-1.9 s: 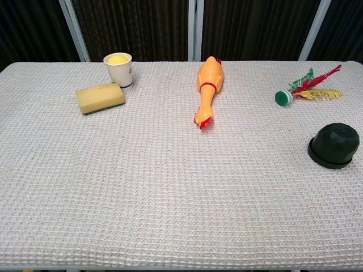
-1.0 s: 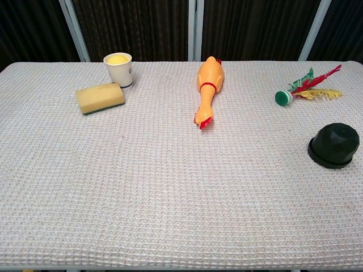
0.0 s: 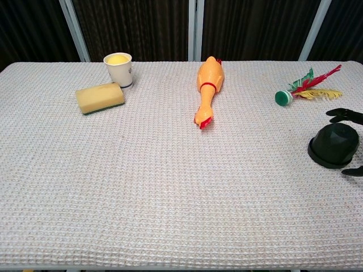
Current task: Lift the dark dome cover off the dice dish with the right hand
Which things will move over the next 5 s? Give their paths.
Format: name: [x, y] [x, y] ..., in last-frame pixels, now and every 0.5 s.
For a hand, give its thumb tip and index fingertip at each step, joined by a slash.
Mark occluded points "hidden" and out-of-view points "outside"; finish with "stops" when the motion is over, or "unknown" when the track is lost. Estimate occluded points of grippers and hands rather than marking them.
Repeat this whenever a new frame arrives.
dark dome cover: [335, 144] [335, 144] [335, 143] [335, 140] [337, 134] [341, 98] [353, 25] [341, 60] [351, 37] [326, 63] [294, 99]
black dish with dice: [330, 152] [330, 152] [330, 152] [330, 149] [332, 143] [335, 109] [349, 35] [335, 71] [347, 47] [321, 72] [286, 109]
right robot hand: [342, 172]/[326, 113] [337, 173]/[322, 116] [332, 170]/[318, 114] [332, 166]/[319, 110] [333, 159]/[319, 116] [337, 127]/[326, 85] [354, 53]/[342, 18] [339, 89]/[328, 47] [351, 66]/[340, 23] [326, 92]/[311, 48] [292, 128]/[273, 85]

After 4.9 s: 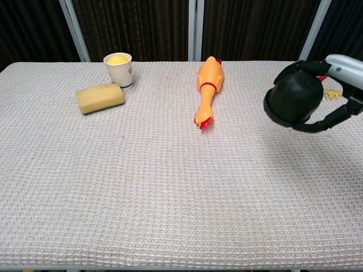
dark dome cover: [296, 97] [290, 104] [286, 108] [294, 106] [300, 117] [302, 132] [302, 137] [302, 137] [302, 135] [302, 125] [321, 112]
black dish with dice: [287, 108] [284, 115] [282, 119] [290, 117] [297, 127] [298, 141] [299, 146] [299, 146] [299, 144] stops
right robot hand: [293, 127]/[274, 83] [291, 131]/[270, 93] [290, 134]/[267, 98] [298, 131]/[275, 96] [304, 141]/[283, 106] [307, 156]/[285, 115] [312, 160]/[285, 108] [311, 153]/[286, 108] [306, 150]/[285, 117] [305, 140]/[287, 109] [326, 127]/[309, 95]

